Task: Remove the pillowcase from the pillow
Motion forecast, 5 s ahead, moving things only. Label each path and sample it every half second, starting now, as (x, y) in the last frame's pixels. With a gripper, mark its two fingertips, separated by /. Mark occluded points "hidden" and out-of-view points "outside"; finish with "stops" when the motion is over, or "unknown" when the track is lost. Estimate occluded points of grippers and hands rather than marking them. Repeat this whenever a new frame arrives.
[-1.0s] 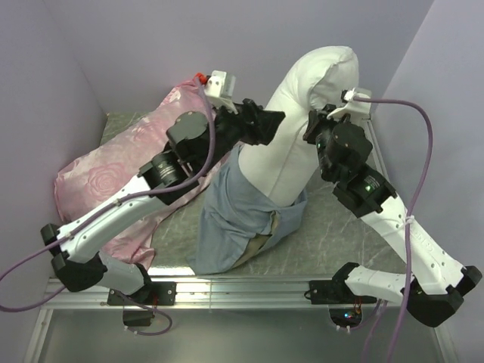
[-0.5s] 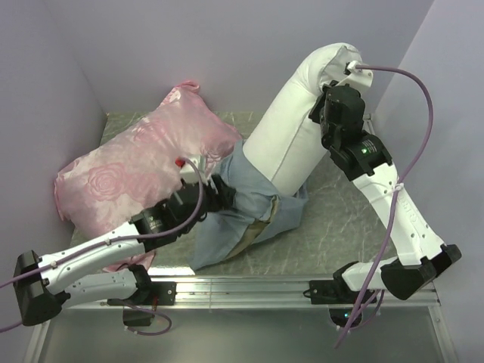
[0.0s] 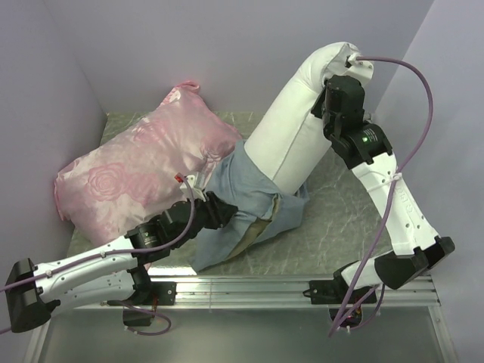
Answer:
white pillow: (293, 138) (300, 135) (305, 133) (305, 133) (310, 134) (315, 133) (292, 128) (298, 139) (309, 149) (318, 168) (327, 187)
blue-grey pillowcase: (248, 209) (251, 203) (254, 201) (253, 200) (243, 198) (211, 194) (149, 178) (137, 205) (194, 225) (201, 231) (209, 236)
robot's left gripper: (228, 207)/(236, 207) (221, 211)/(221, 211) (222, 211)/(237, 212) (238, 224)/(238, 224) (194, 208)/(194, 208) (127, 186)/(127, 186) (52, 158)/(52, 158) (76, 144)/(76, 144) (229, 179)/(229, 179) (217, 220)/(217, 220) (204, 216)/(226, 214)
robot's right gripper: (324, 97)/(324, 97) (336, 91)/(336, 91) (342, 92)/(342, 92) (342, 93)/(342, 93) (354, 89)/(354, 89) (372, 87)/(372, 87) (375, 88)/(375, 88) (366, 88)/(366, 88) (356, 96)/(362, 103) (344, 106)/(357, 120) (307, 165)/(324, 174)

